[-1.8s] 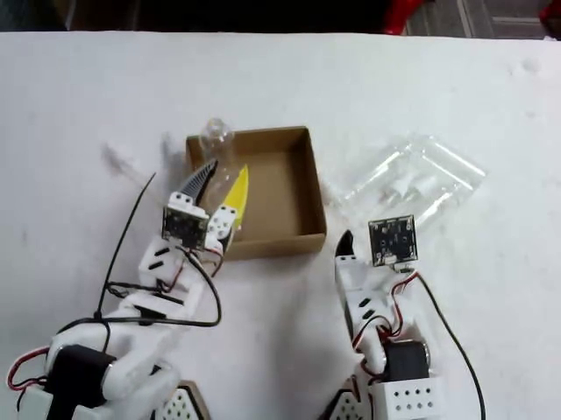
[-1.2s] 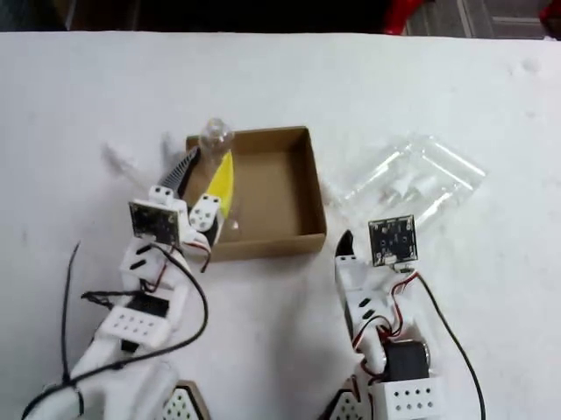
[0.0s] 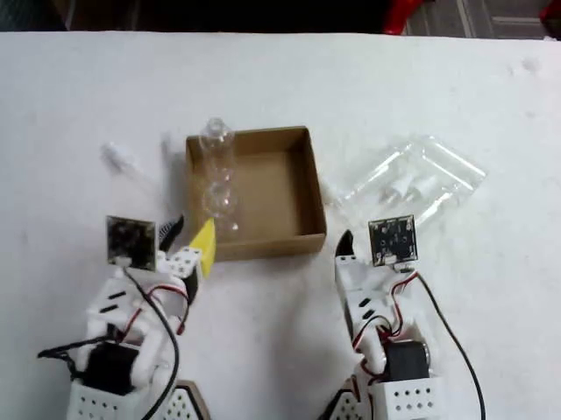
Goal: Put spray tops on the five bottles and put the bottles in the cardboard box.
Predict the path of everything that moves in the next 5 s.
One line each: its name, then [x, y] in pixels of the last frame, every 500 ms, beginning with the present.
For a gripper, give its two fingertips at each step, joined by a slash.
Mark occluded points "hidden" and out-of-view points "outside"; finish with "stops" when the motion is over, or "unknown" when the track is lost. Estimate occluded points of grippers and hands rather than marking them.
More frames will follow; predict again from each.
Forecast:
left gripper: [183, 215]/[212, 218] [177, 235]/[202, 241] [170, 255]/[193, 264] [170, 255]/[193, 264] [170, 261]/[192, 270] [170, 276]/[190, 285] [170, 276]/[190, 285] [168, 277]/[181, 284] [160, 281]/[172, 286] [151, 285]/[164, 288] [151, 285]/[164, 288]
right gripper: [349, 229]/[380, 226] [349, 229]/[380, 226] [349, 229]/[380, 226] [349, 229]/[380, 226] [360, 226]/[390, 224] [387, 217]/[417, 219] [413, 211]/[441, 212] [426, 188]/[458, 184] [425, 167]/[455, 156] [424, 145]/[452, 128] [418, 155]/[445, 138]

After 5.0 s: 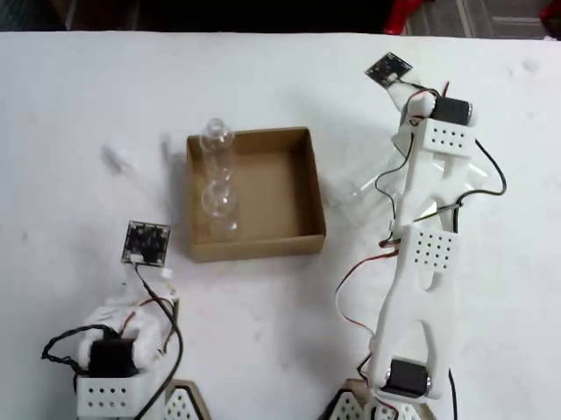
clear plastic bottle: [452, 164] [463, 169] [464, 172] [467, 171] [467, 171] [467, 171] [467, 171] [472, 171] [483, 164] hidden hidden
clear plastic bottle: [383, 174] [384, 169] [378, 174] [370, 176] stops
right gripper: [418, 155]/[445, 138] [422, 159]/[447, 142] [422, 159]/[447, 142] [437, 154]/[463, 134] [437, 159]/[458, 137] [436, 165]/[452, 141] [436, 170]/[447, 144] [441, 167]/[450, 150] [450, 150]/[461, 137] [436, 140]/[451, 130] [399, 138]/[419, 132]

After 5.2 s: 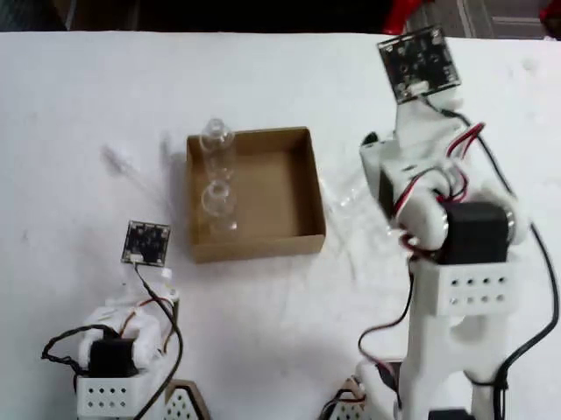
clear plastic bottle: hidden [352, 153] [323, 134] [285, 144] [259, 152] [253, 151] [250, 164] [251, 166] [251, 166] [252, 171] [252, 171]
right gripper: [373, 133]/[395, 128] [321, 114]/[344, 107] [299, 92]/[318, 89] [261, 106]/[278, 104] [233, 118]/[248, 115] [228, 118]/[244, 115] [224, 134]/[239, 127] [227, 135]/[242, 130] [228, 135]/[243, 130] [233, 136]/[264, 126] [234, 129]/[266, 115]

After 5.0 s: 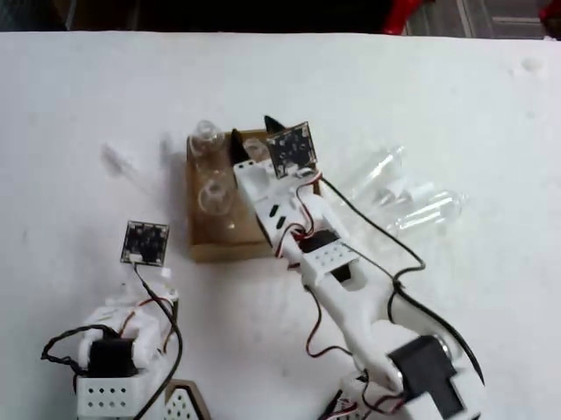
clear plastic bottle: [369, 176] [369, 176] [369, 176] [369, 176] [369, 176] [369, 176] [370, 174] [373, 164] [378, 149] [384, 138] [394, 145]
right gripper: [234, 129]/[266, 115] [344, 137]/[379, 130] [455, 144]/[493, 144] [424, 146]/[458, 157] [401, 144]/[430, 162] [393, 147]/[419, 163] [386, 148]/[408, 163] [387, 136]/[405, 149] [392, 115]/[409, 126] [398, 97]/[415, 106] [409, 91]/[430, 101]

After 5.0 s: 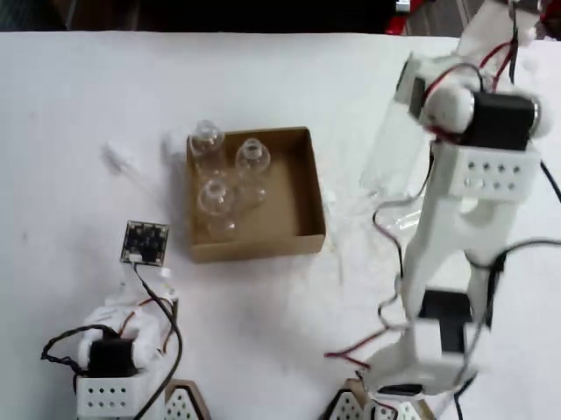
clear plastic bottle: [394, 145] [386, 178] [380, 161] [357, 155] [317, 148] [305, 134] [299, 138] [296, 137] [293, 139] stops
right gripper: [409, 91]/[430, 101] [400, 112]/[421, 119] [370, 103]/[391, 107] [340, 103]/[361, 103] [294, 107]/[316, 101] [287, 97]/[308, 91] [282, 103]/[301, 98] [282, 103]/[299, 99] [279, 107]/[297, 103] stops

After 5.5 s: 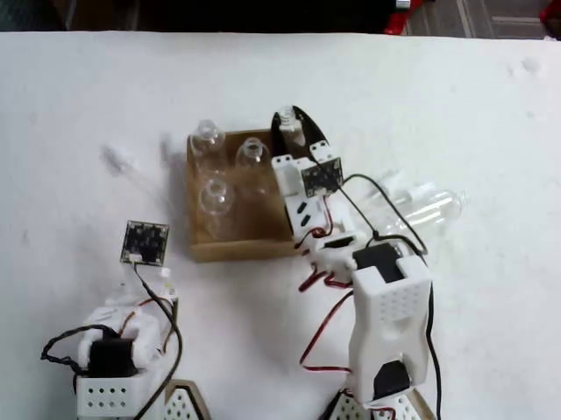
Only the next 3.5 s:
right gripper: [276, 112]/[294, 106] [276, 117]/[302, 108] [290, 103]/[320, 93] [350, 108]/[383, 104] [400, 161]/[432, 164] [415, 219]/[447, 224] [427, 231]/[456, 240] [427, 231]/[456, 240]

